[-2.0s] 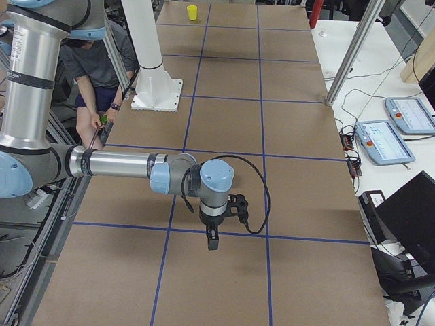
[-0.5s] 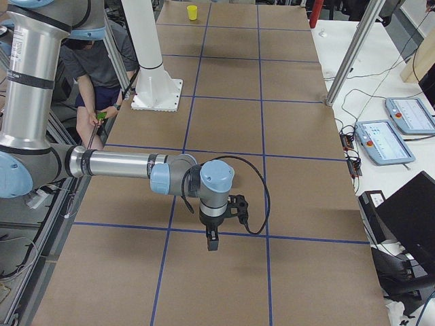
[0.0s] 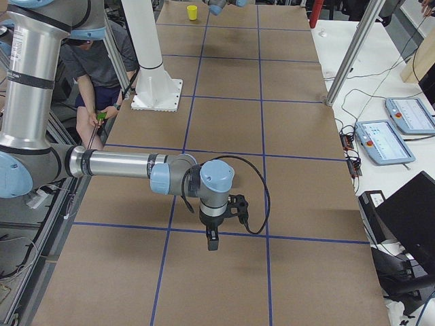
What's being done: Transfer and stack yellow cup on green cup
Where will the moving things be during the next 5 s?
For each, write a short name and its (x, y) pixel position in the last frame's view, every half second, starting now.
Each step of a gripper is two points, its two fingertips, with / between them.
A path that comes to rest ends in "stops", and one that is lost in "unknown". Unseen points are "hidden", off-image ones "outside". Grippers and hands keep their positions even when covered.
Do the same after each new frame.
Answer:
robot's left gripper: outside (204, 2)/(212, 0) (200, 7)/(206, 5) (197, 10)/(202, 7) (196, 13)/(201, 10) (193, 17)/(197, 14) (189, 16)/(194, 13) (188, 14)/(192, 11) (186, 13)/(190, 9) stops

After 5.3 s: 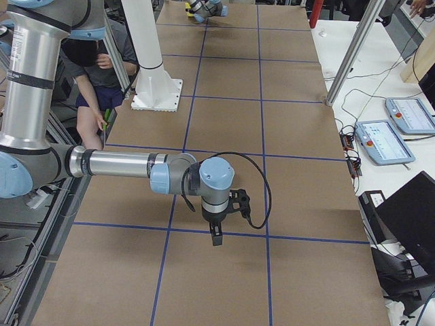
robot's left gripper: (185, 11)/(188, 9) (183, 1)/outside outside outside outside outside outside outside outside outside outside

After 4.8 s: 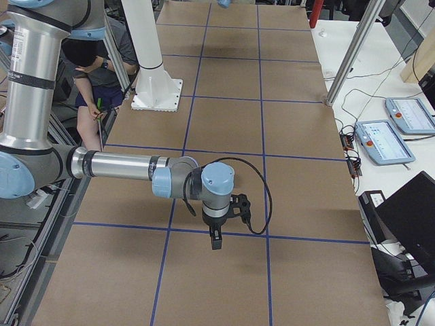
yellow cup: hidden hidden hidden hidden hidden hidden hidden (243, 27) (229, 40) hidden hidden
robot's left gripper: outside outside outside outside outside (274, 3)/(269, 8) (263, 18)/(254, 21) (244, 37)/(234, 37) (228, 50)/(217, 48) (229, 54)/(217, 53) (230, 56)/(219, 55)
robot's right gripper: (212, 221)/(215, 245) (212, 221)/(215, 245) (212, 221)/(215, 245) (212, 220)/(215, 244) (213, 219)/(216, 243) (214, 218)/(218, 242) (218, 217)/(223, 240) (223, 201)/(230, 224) (227, 181)/(235, 204) (249, 144)/(253, 166) (250, 98)/(250, 119)

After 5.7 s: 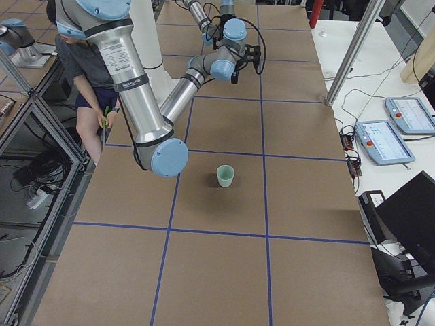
robot's right gripper: (236, 65)/(235, 82) (227, 53)/(224, 68) (222, 49)/(220, 64) (222, 48)/(220, 63) (222, 47)/(220, 62) (222, 47)/(220, 61) (223, 47)/(221, 60) (223, 48)/(222, 57) (224, 50)/(223, 56) (223, 53)/(223, 55) (224, 55)/(223, 56)

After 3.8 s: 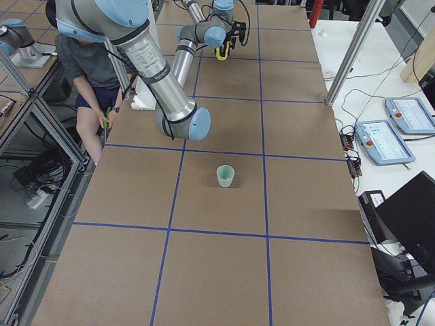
yellow cup: (222, 50) (222, 50) (223, 51) (229, 57) (236, 62) (244, 74) (253, 90) (262, 105) (259, 120) (250, 137) (241, 151)
robot's left gripper: (227, 55)/(215, 54) (227, 55)/(215, 54) (228, 55)/(214, 54) (230, 55)/(213, 54) (231, 55)/(215, 54) (244, 55)/(229, 57) (265, 47)/(253, 53) (269, 35)/(259, 43) (265, 13)/(259, 22) (257, 3)/(253, 11) (252, 1)/(249, 9)
robot's right gripper: (224, 49)/(223, 57) (223, 52)/(223, 55) (223, 54)/(223, 55) (224, 57)/(224, 58) (232, 66)/(232, 66) (247, 79)/(247, 79) (259, 93)/(259, 94) (263, 107)/(263, 108) (262, 123)/(262, 124) (255, 142)/(255, 142) (242, 159)/(243, 160)

